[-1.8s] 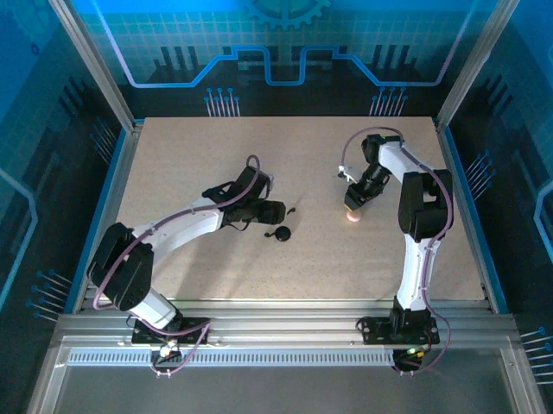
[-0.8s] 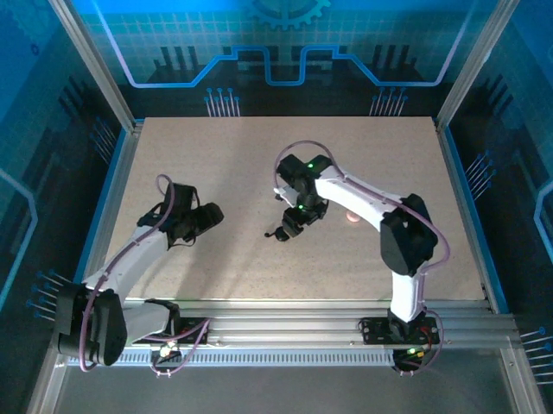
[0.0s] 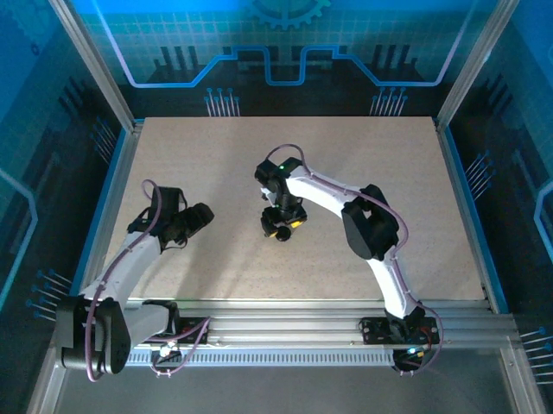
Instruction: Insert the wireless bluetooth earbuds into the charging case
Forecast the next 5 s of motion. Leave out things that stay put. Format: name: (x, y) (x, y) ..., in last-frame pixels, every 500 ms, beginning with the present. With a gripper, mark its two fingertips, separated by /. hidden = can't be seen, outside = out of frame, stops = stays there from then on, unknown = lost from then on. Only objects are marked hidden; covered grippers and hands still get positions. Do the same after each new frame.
black round charging case: (283, 234) (283, 234) (285, 233) (291, 237) (291, 216) (285, 215) (277, 220) (278, 219) (278, 218) stops
robot's left gripper: (191, 229)/(208, 216) (190, 229)/(207, 216) (190, 229)/(207, 216) (196, 225)/(211, 215) (229, 213)/(240, 218) (260, 220)/(267, 234) (269, 218)/(276, 231) (271, 214)/(278, 227) (273, 212)/(279, 223) (274, 214)/(278, 221) (275, 212)/(278, 216)
robot's right gripper: (273, 235)/(293, 227) (276, 237)/(292, 230) (278, 236)/(292, 230) (285, 238)/(297, 234) (288, 215)/(299, 215) (283, 209)/(291, 211) (274, 215)/(281, 217) (278, 214)/(285, 216) (276, 214)/(284, 216) (274, 215)/(282, 217) (273, 212)/(289, 210)

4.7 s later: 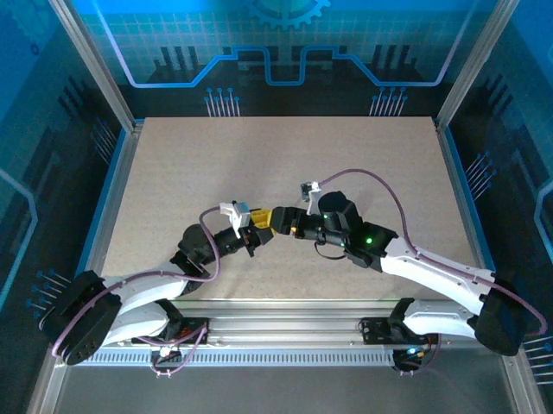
black round charging case: (276, 216) (280, 214) (286, 219) (287, 221) (288, 223) (286, 228) (290, 237) (289, 242) (283, 243) stops
robot's left gripper: (275, 214)/(278, 220) (277, 215)/(279, 219) (284, 220)/(285, 224) (284, 220)/(285, 225) (284, 221)/(285, 226) (282, 218)/(283, 231) (272, 225)/(276, 247) (273, 235)/(277, 254) (277, 237)/(279, 252) (278, 244)/(279, 250) (278, 243)/(279, 249)
robot's right gripper: (270, 216)/(283, 218) (288, 206)/(302, 200) (306, 227)/(315, 204) (302, 231)/(303, 211) (295, 233)/(294, 217) (293, 227)/(292, 222) (300, 240)/(299, 236) (294, 242)/(293, 238) (285, 245)/(284, 241) (285, 244)/(284, 240) (290, 252)/(287, 235)

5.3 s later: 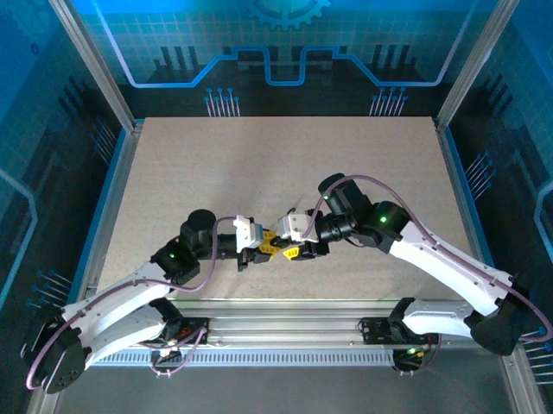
black round charging case: (280, 241) (280, 240) (281, 237) (267, 223) (253, 209) (222, 201) (206, 204) (199, 207) stops
black wireless earbud: hidden hidden hidden hidden (269, 235) (269, 235) hidden hidden hidden hidden (276, 224)
robot's left gripper: (279, 242)/(280, 248) (280, 242)/(280, 248) (280, 241)/(281, 247) (280, 238)/(281, 244) (254, 214)/(256, 218) (224, 205)/(228, 207) (205, 209)/(209, 210) (202, 213)/(207, 213) stops
robot's right gripper: (286, 252)/(283, 234) (284, 245)/(283, 229) (292, 224)/(293, 210) (298, 221)/(301, 207) (295, 219)/(301, 207) (278, 214)/(287, 206) (266, 227)/(274, 218) (269, 242)/(272, 231) (268, 242)/(269, 232) (265, 234)/(267, 227) (269, 224)/(272, 216)

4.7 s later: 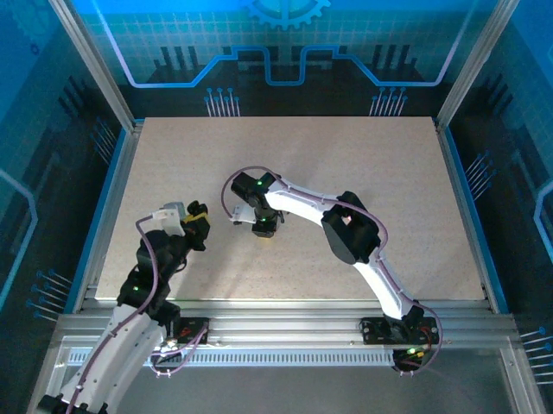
black round charging case: (197, 210) (199, 210) (199, 210) (198, 210) (198, 210) (203, 212) (221, 219) (248, 218) (260, 207) (263, 201) (264, 197)
robot's left gripper: (200, 214)/(205, 214) (202, 215)/(206, 215) (201, 215)/(206, 214) (201, 214)/(205, 214) (201, 214)/(205, 214) (201, 214)/(205, 214) (220, 221)/(224, 223) (252, 223)/(255, 226) (263, 211)/(266, 214) (266, 205)/(268, 209) (267, 202)/(269, 206)
robot's right gripper: (266, 233)/(267, 226) (272, 216)/(277, 207) (274, 220)/(279, 211) (274, 225)/(278, 219) (275, 225)/(278, 221) (274, 223)/(276, 221) (280, 211)/(283, 210) (278, 199)/(281, 197) (272, 197)/(275, 195) (266, 196)/(268, 193) (265, 195)/(268, 193)

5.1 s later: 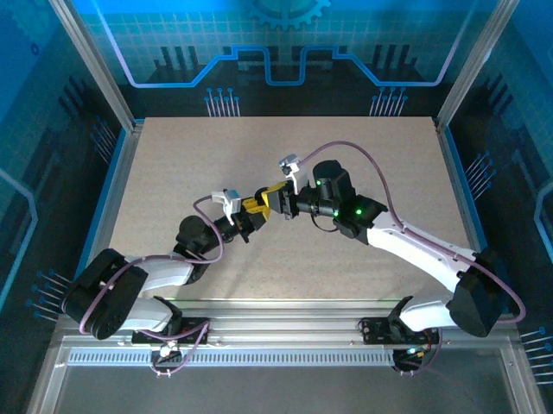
robot's right gripper: (265, 195)/(268, 192) (263, 195)/(266, 192) (265, 198)/(268, 195) (265, 200)/(271, 194) (263, 203)/(273, 193) (271, 200)/(282, 190) (269, 208)/(278, 204) (263, 206)/(272, 204) (262, 208)/(270, 206) (260, 208)/(267, 206) (256, 208)/(263, 206)

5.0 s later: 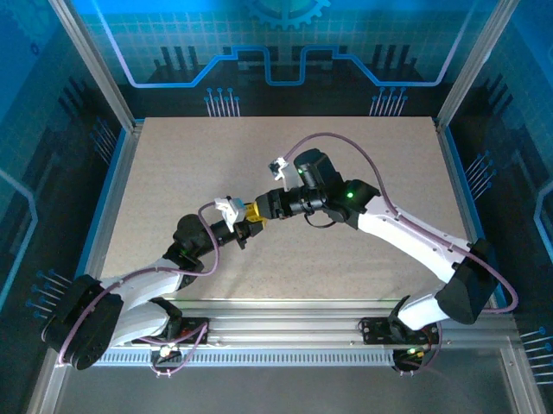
black wireless earbud: hidden hidden (272, 209) (265, 211) (262, 212) (260, 213) (258, 212) hidden hidden hidden hidden
robot's right gripper: (256, 208)/(263, 206) (261, 206)/(269, 202) (277, 208)/(284, 204) (269, 211)/(276, 209) (266, 213)/(273, 210) (264, 214)/(270, 212) (261, 214)/(269, 211) (259, 217)/(269, 212) (264, 216)/(274, 210) (264, 217)/(271, 214) (263, 218)/(271, 214)

